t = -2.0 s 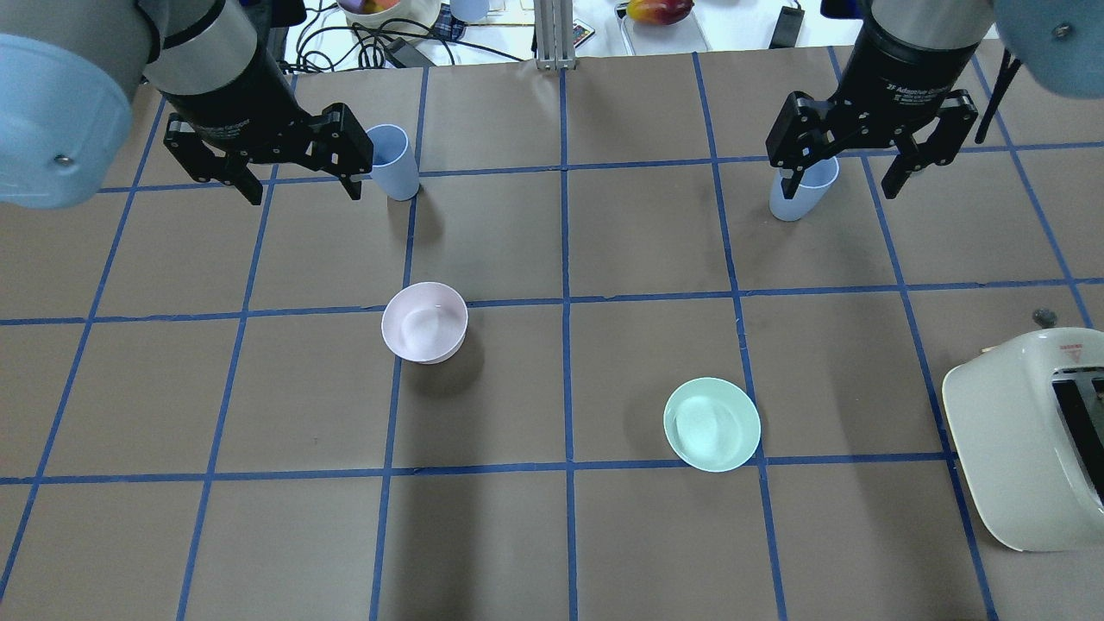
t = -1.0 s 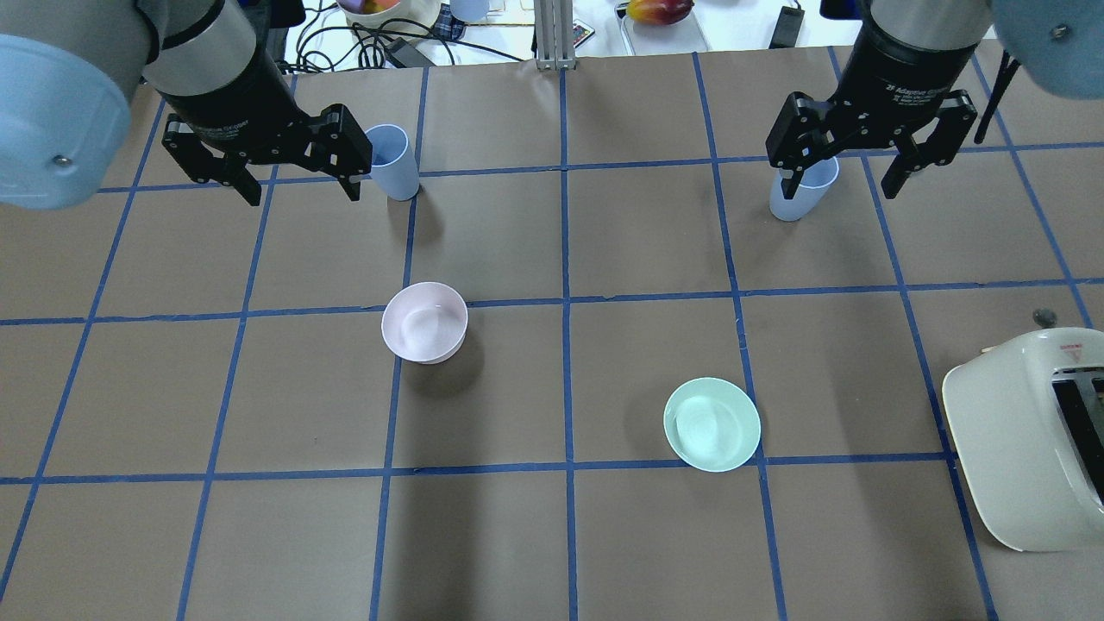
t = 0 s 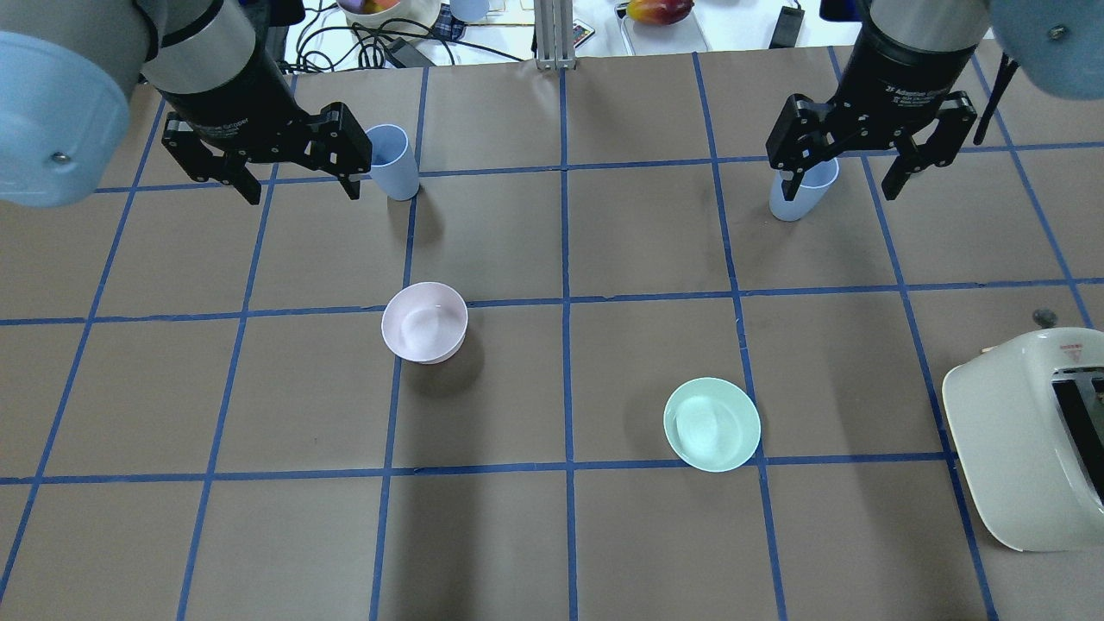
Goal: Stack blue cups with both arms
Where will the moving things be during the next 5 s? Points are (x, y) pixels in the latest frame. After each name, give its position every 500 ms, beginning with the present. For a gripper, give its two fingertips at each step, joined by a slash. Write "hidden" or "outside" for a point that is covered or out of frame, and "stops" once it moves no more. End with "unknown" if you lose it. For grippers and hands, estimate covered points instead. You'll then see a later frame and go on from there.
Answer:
blue cup: (390, 162) (390, 162) (390, 162) (390, 162) (390, 162) (390, 162) (390, 162) (390, 161) (400, 154) (502, 178) (560, 210)
robot's left gripper: (262, 197)/(353, 192) (263, 200)/(353, 195) (263, 204)/(353, 198) (295, 165)/(376, 159) (346, 106)/(411, 105) (367, 130)/(425, 132) (381, 139)/(425, 141) (397, 147)/(417, 149) (415, 142)/(418, 142) (520, 158)/(522, 158) (587, 201)/(592, 200)
robot's right gripper: (789, 194)/(881, 194) (790, 195)/(882, 194) (789, 200)/(880, 200) (788, 190)/(880, 191) (784, 178)/(872, 179) (783, 181)/(870, 182) (775, 181)/(855, 182) (779, 135)/(850, 129) (813, 129)/(875, 118) (811, 153)/(869, 143) (812, 179)/(853, 173)

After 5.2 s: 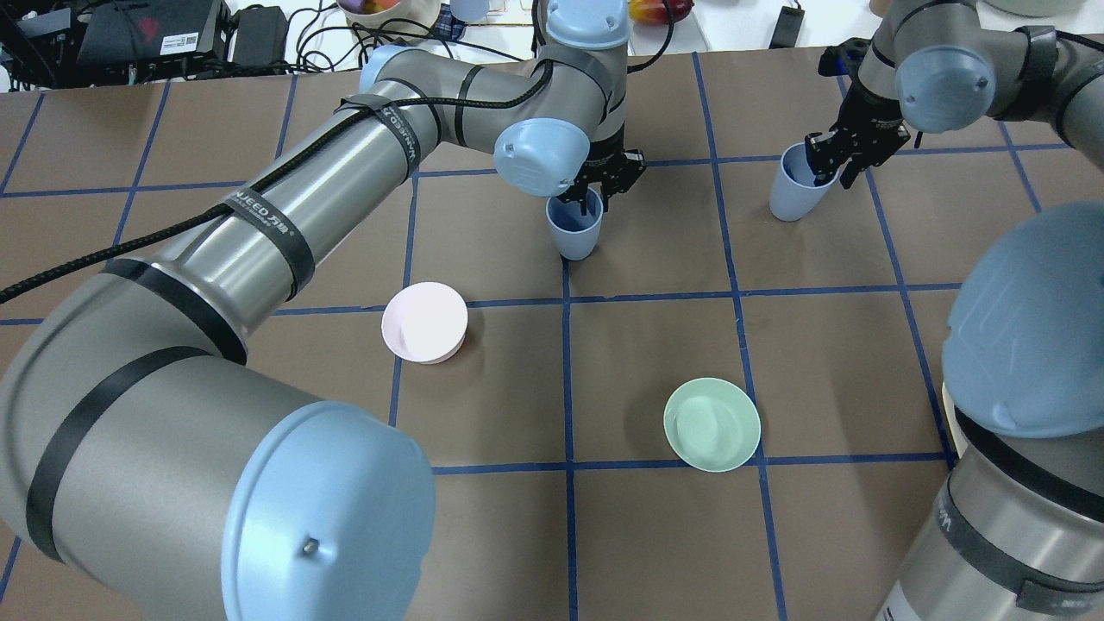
blue cup: (802, 181) (813, 186) (767, 165) (675, 159) (599, 171) (582, 181) (579, 187) (578, 183) (576, 180) (576, 184) (575, 197)
robot's left gripper: (588, 206)/(597, 205) (542, 172)/(603, 159) (440, 138)/(524, 127) (370, 190)/(460, 182) (302, 171)/(393, 163) (260, 216)/(354, 205) (253, 221)/(347, 210) (252, 217)/(345, 206) stops
robot's right gripper: (820, 186)/(844, 183) (835, 190)/(838, 190) (809, 161)/(813, 161) (689, 163)/(693, 163) (625, 174)/(629, 175) (611, 185)/(615, 185) (605, 193)/(608, 194) (604, 189)/(607, 190) (603, 184)/(607, 184) (603, 185)/(607, 185) (585, 159)/(642, 165)

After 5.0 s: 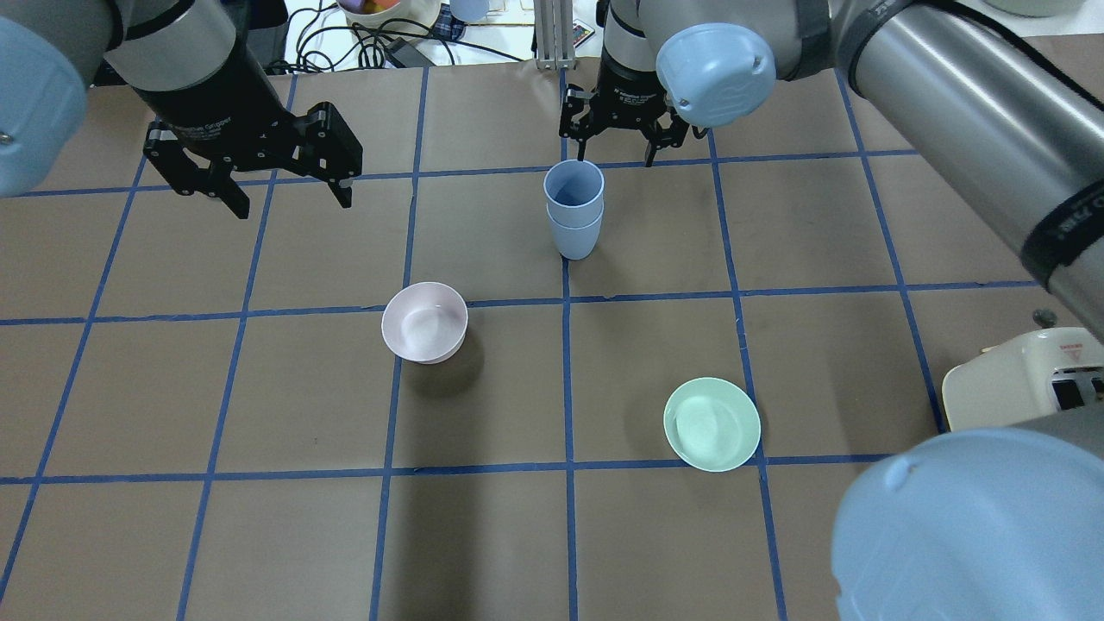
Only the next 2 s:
robot's right gripper: (587, 157)/(646, 163) (650, 144)/(725, 142) (726, 186)/(811, 178) (752, 208)/(841, 198) (754, 211)/(843, 201)

